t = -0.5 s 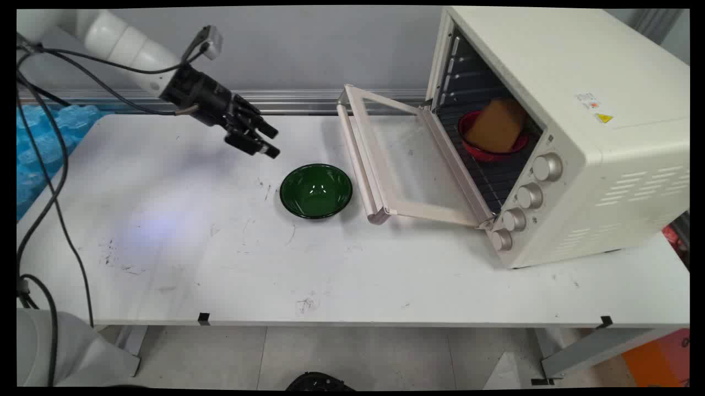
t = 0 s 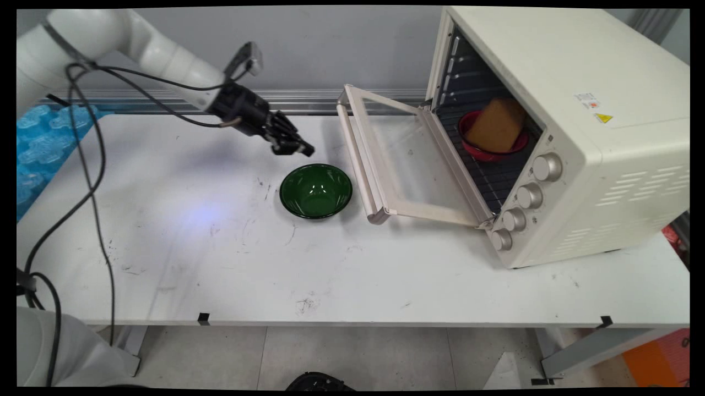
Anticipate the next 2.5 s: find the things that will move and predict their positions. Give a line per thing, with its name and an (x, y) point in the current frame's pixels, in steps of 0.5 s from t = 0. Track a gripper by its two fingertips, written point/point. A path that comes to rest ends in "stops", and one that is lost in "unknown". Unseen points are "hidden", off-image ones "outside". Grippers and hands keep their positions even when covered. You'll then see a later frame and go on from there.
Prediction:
oven door with handle: (409, 160) (409, 160) (409, 158) (413, 152) (422, 141) (427, 135)
black robot gripper: (296, 145)/(312, 151) (329, 157)/(345, 158) (345, 160)/(361, 158) (359, 154)/(376, 151) (374, 133)/(389, 129) (381, 121)/(397, 118)

